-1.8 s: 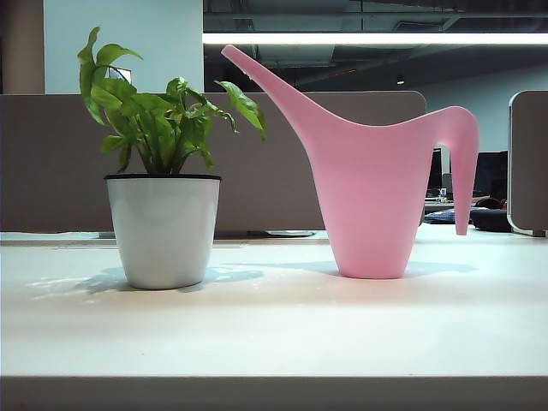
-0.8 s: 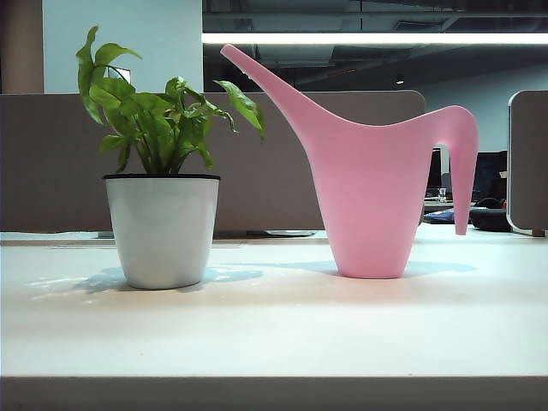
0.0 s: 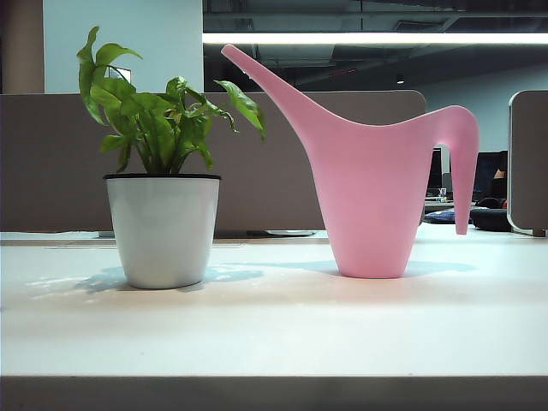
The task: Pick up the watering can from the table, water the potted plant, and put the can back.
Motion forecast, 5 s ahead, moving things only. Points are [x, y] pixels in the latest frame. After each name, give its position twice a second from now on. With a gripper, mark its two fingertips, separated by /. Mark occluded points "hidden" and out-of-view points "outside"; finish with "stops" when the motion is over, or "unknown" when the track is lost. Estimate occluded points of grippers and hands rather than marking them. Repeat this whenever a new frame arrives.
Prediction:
pink watering can: [366, 167] [366, 167] [366, 167] [366, 167] [366, 167] [366, 166] [366, 166] [368, 162] [373, 134] [375, 99] [379, 102]
robot's right gripper: outside [524, 58]/outside [466, 106]/[522, 114] [440, 171]/[492, 173] [445, 176]/[488, 173] [449, 186]/[467, 185] [436, 160]/[471, 159] [445, 164]/[464, 163] [448, 105]/[467, 103] [450, 57]/[469, 49] [427, 50]/[444, 37]

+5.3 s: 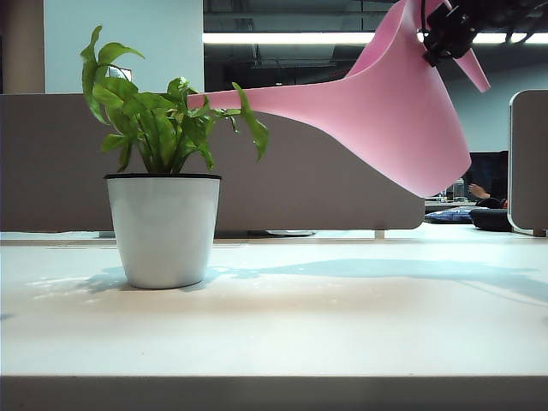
pink watering can: [384, 104] [388, 94] [391, 84] [393, 76] [393, 56] [389, 43] [383, 47] [384, 43] [382, 46] [377, 70] [385, 80]
robot's right gripper: [429, 38]/[444, 23] [423, 20]/[436, 3] [424, 7]/outside outside outside outside outside outside outside [434, 16]/[449, 4] [468, 77]/[487, 75]

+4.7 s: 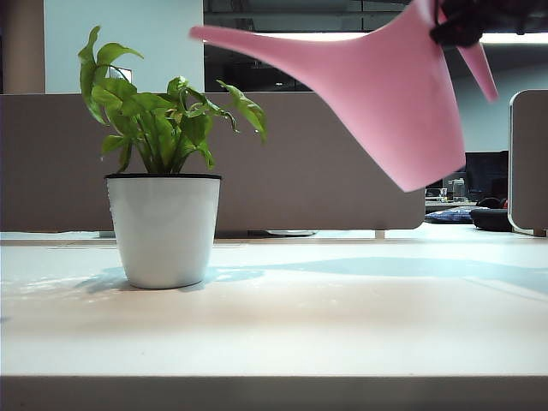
pink watering can: [380, 82] [388, 78] [388, 121] [388, 160] [386, 166] stops
robot's right gripper: [450, 43]/[468, 35] [462, 84]/[481, 84] [462, 156]/[481, 157] [464, 162]/[483, 163] [459, 165]/[484, 166] [461, 163]/[493, 164] [492, 107]/[531, 107] outside outside outside outside

